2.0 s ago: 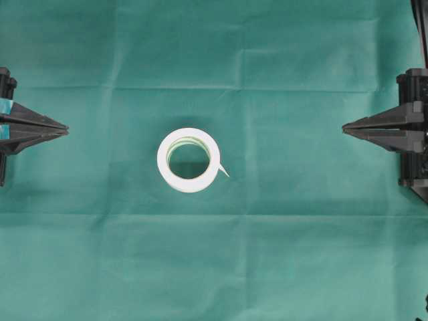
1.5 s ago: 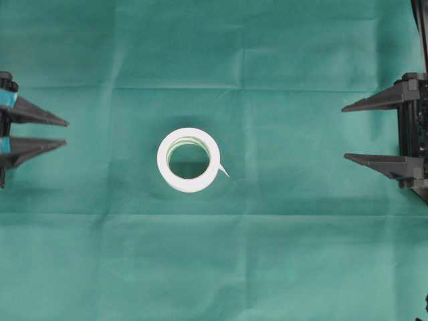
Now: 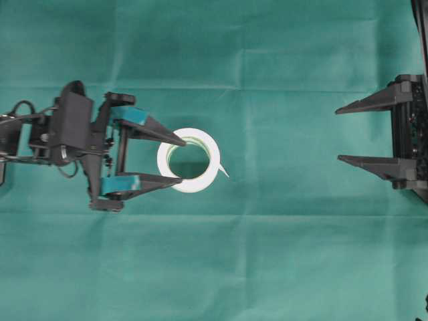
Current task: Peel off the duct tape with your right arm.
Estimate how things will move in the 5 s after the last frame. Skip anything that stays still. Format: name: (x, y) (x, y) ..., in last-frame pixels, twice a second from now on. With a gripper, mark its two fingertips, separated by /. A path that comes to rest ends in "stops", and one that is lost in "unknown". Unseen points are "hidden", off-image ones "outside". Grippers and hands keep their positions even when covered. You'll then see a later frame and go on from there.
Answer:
white duct tape roll: (189, 160) (189, 160) (189, 160) (189, 160) (189, 160) (189, 160) (189, 160) (189, 160) (189, 160) (187, 160) (179, 161)
robot's left gripper: (185, 144)/(180, 185) (195, 161)/(189, 201) (188, 171)/(182, 209) (193, 176)/(188, 212) (194, 179)/(189, 215) (192, 178)/(187, 220) (189, 171)/(185, 212) (190, 172)/(186, 212) (191, 173)/(187, 212) (192, 179)/(189, 206) (185, 190)/(183, 200)

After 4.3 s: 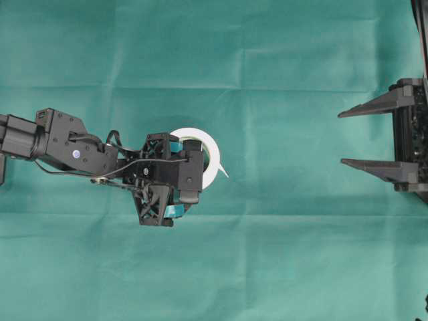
white duct tape roll: (189, 160) (184, 161) (172, 162) (168, 153) (165, 143) (161, 134) (159, 134) stops
robot's left gripper: (192, 174)/(189, 212) (189, 188)/(188, 197) (180, 189)/(178, 199) (169, 183)/(166, 194) (169, 170)/(167, 181) (170, 164)/(168, 175) stops
robot's right gripper: (347, 167)/(341, 115) (347, 167)/(341, 115) (347, 168)/(341, 116) (339, 167)/(333, 119) (285, 171)/(280, 125) (238, 180)/(233, 134) (210, 182)/(206, 137) (198, 183)/(194, 138) (196, 173)/(194, 140) (195, 152)/(195, 149) (199, 150)/(199, 149)

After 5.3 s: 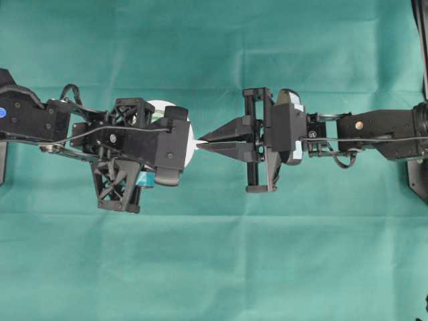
white duct tape roll: (158, 137) (158, 140) (158, 142) (157, 148) (156, 152) (154, 164) (151, 187) (151, 196) (150, 210) (149, 234) (149, 259)
robot's left gripper: (167, 166)/(166, 177) (167, 170)/(165, 181) (165, 176)/(162, 187) (163, 184)/(160, 195) (162, 188)/(159, 199) (159, 197)/(155, 208) (147, 221)/(142, 232) (145, 228)/(138, 238) (140, 239)/(132, 248) (130, 261)/(122, 268) (129, 283)/(120, 289)
robot's right gripper: (200, 150)/(200, 149) (199, 150)/(199, 150) (200, 149)/(200, 149) (201, 148)/(201, 148) (203, 139)/(203, 138) (206, 131)/(206, 130) (209, 126)/(209, 126) (211, 126)/(211, 126) (213, 125)/(213, 125) (213, 123)/(213, 122) (214, 122)/(214, 122)

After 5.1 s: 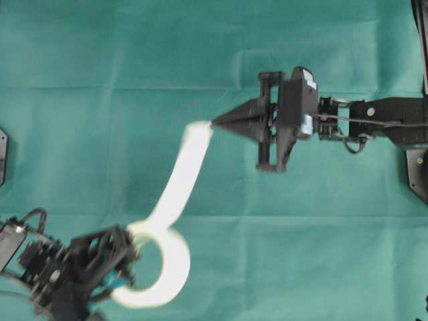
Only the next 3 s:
white duct tape roll: (149, 264) (137, 301) (140, 306) (146, 280) (152, 254) (164, 206) (171, 177)
robot's left gripper: (128, 286)/(119, 292) outside outside (134, 312)/(125, 318) (138, 292)/(131, 301) (155, 238)/(150, 249) (164, 209)/(160, 220)
robot's right gripper: (214, 122)/(214, 122) (217, 112)/(217, 112) (216, 115)/(217, 114) (216, 141)/(216, 141) (227, 140)/(227, 140) (238, 143)/(238, 141) (239, 162)/(236, 120)

